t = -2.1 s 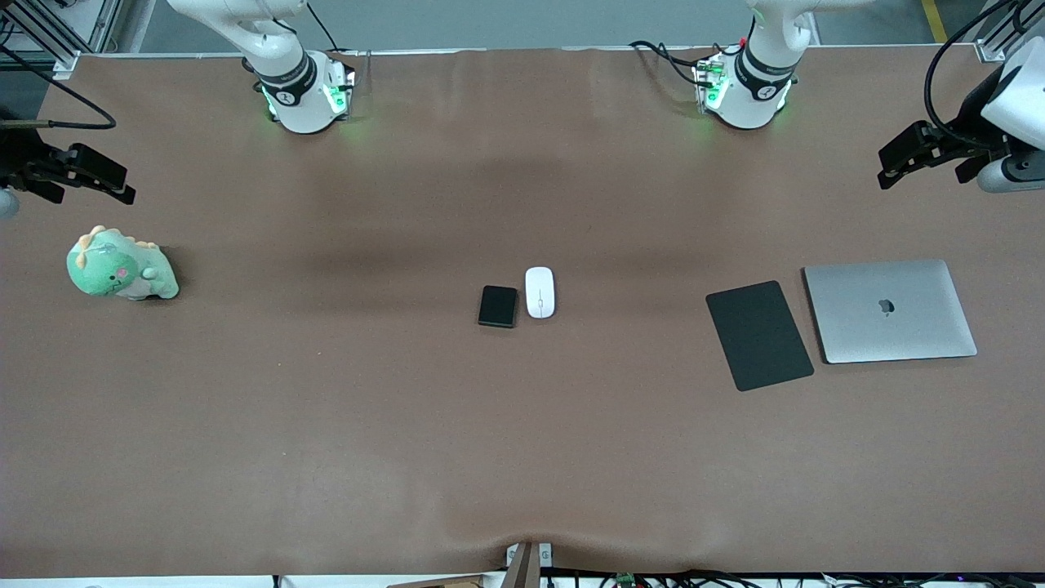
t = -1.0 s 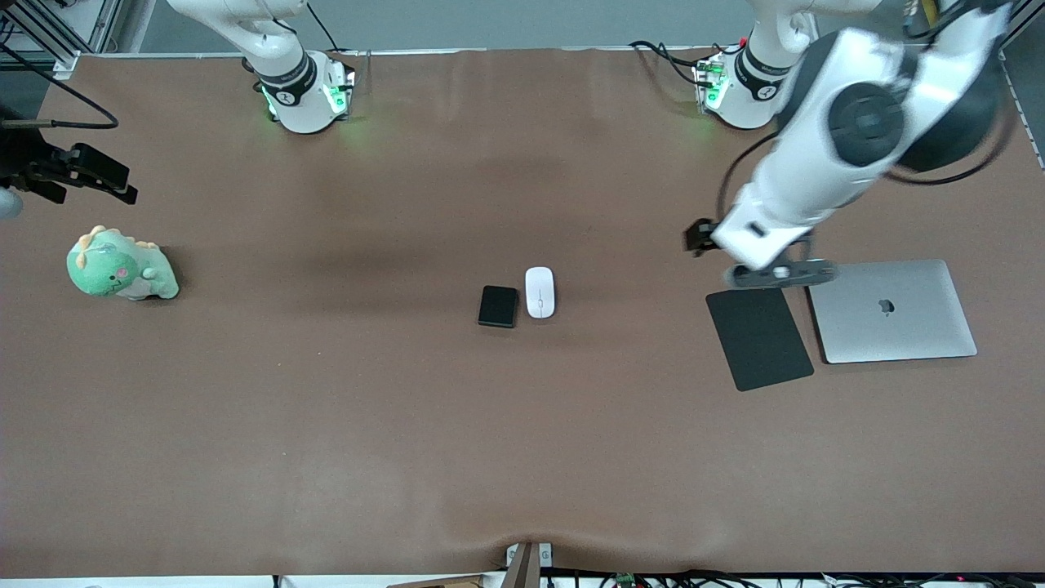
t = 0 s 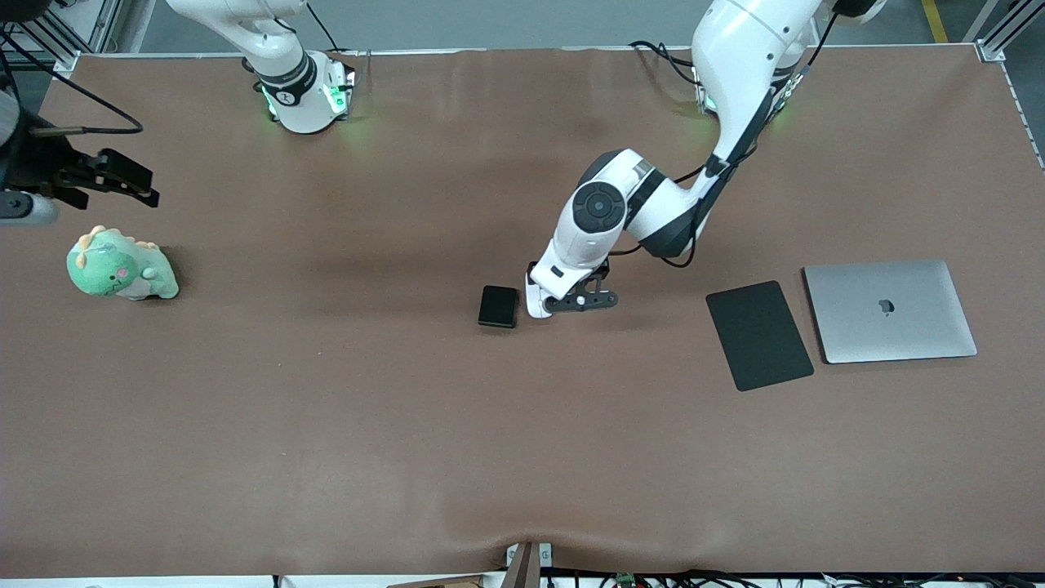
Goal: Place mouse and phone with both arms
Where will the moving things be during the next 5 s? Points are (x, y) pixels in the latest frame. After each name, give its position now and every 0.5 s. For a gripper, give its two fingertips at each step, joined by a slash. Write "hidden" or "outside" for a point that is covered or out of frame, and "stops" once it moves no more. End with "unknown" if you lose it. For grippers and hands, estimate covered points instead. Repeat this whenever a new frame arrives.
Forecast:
white computer mouse: (540, 292) (540, 292) (540, 292) (551, 294) (613, 301) (675, 308) (733, 317) (765, 330) (758, 329) (765, 333) (766, 333)
small black phone: (498, 305) (498, 305) (498, 305) (498, 305) (498, 305) (498, 305) (498, 305) (498, 305) (498, 305) (498, 305) (451, 310)
robot's left gripper: (541, 284)/(580, 281) (527, 286)/(563, 282) (528, 291)/(563, 288) (523, 292)/(557, 290) (527, 297)/(553, 294) (611, 312)/(641, 305) (738, 327)/(769, 322) (750, 334)/(778, 330) (747, 334)/(773, 332) (750, 338)/(784, 337) (780, 334)/(829, 333)
robot's right gripper: (92, 204)/(157, 202) (226, 245)/(283, 232) (298, 284)/(350, 266) (333, 297)/(382, 284) (366, 309)/(415, 303) (411, 313)/(457, 314) (462, 308)/(505, 312) (471, 318)/(513, 322) (475, 315)/(515, 322) (480, 317)/(513, 323) (439, 325)/(476, 334)

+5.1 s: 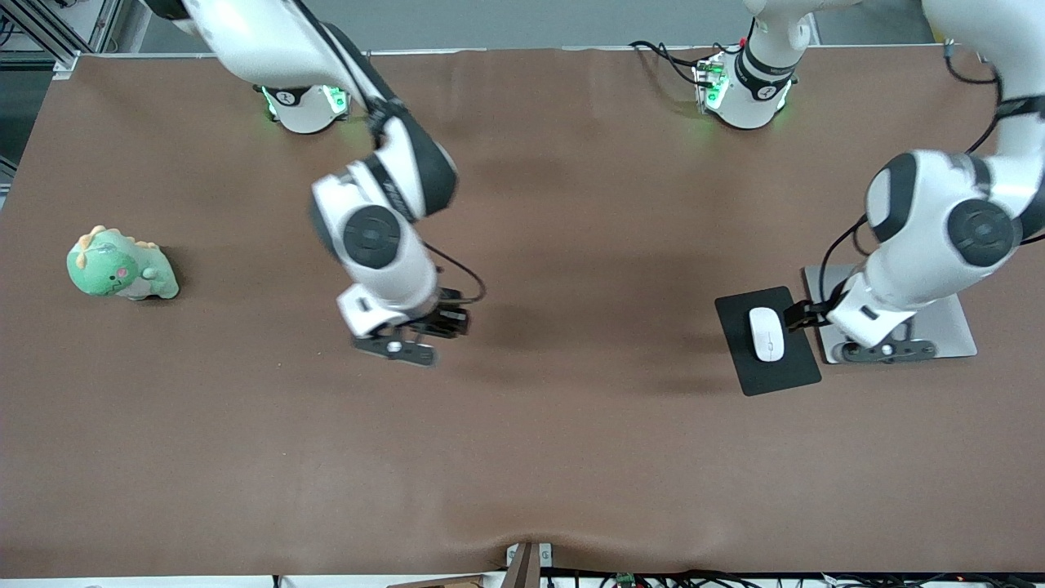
small black phone: (442, 310) (356, 311) (270, 312) (218, 311) (205, 308) stops
robot's left gripper: (792, 329)/(844, 327) (864, 299)/(931, 295) (900, 234)/(976, 227) (913, 206)/(988, 199) (904, 194)/(977, 188) (896, 185)/(968, 182) (899, 183)/(970, 179) (903, 184)/(975, 179) (904, 185)/(976, 181) (907, 186)/(980, 182) (911, 188)/(984, 184)
robot's right gripper: (417, 323)/(456, 332) (274, 322)/(315, 327) (210, 327)/(248, 328) (198, 321)/(233, 324) (184, 320)/(217, 323) (181, 319)/(213, 321) (173, 321)/(215, 321) (172, 302)/(225, 297) (94, 247)/(159, 247) (72, 206)/(137, 209) (72, 198)/(136, 202)

